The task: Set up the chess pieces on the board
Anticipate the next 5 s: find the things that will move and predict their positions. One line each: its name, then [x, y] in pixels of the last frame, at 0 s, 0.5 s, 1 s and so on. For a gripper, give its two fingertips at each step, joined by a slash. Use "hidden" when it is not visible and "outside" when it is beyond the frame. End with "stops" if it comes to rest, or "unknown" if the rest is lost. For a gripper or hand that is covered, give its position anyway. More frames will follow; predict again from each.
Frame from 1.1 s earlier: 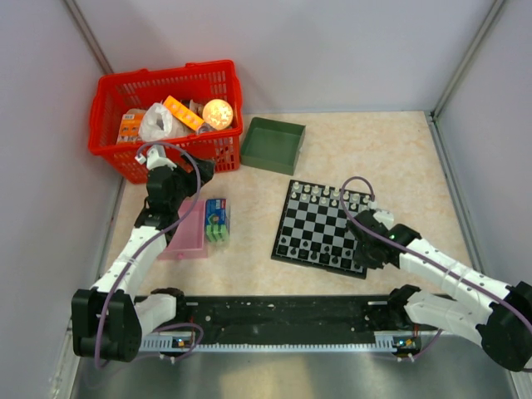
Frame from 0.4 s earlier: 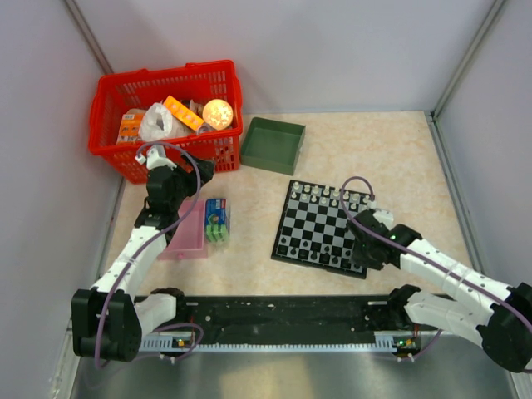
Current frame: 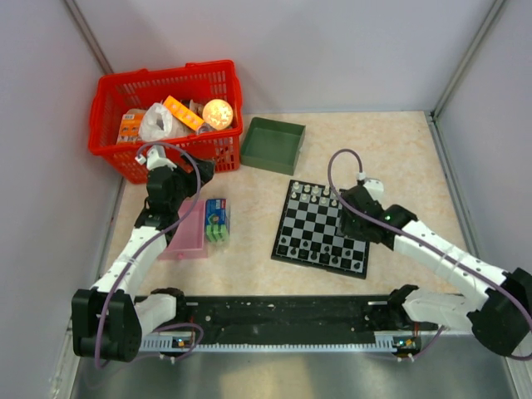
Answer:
black chess pawn: hidden [347, 230] [347, 230] [347, 230] hidden hidden hidden [359, 254] stops
robot's left gripper: [194, 178]/[212, 163] [193, 179]/[211, 164] [191, 179]/[210, 163] [192, 179]/[210, 163] [192, 179]/[210, 163] [192, 179]/[210, 163] [193, 179]/[211, 163] [193, 179]/[211, 163] [193, 179]/[211, 163] [193, 179]/[211, 164] [179, 184]/[198, 165]
robot's right gripper: [343, 228]/[358, 231] [341, 221]/[351, 223] [342, 224]/[350, 225] [343, 226]/[348, 226] [346, 226]/[347, 226] [354, 231]/[355, 231] [356, 249]/[357, 250] [358, 252]/[359, 252] [357, 251]/[361, 252] [352, 220]/[378, 226] [390, 188]/[416, 203]

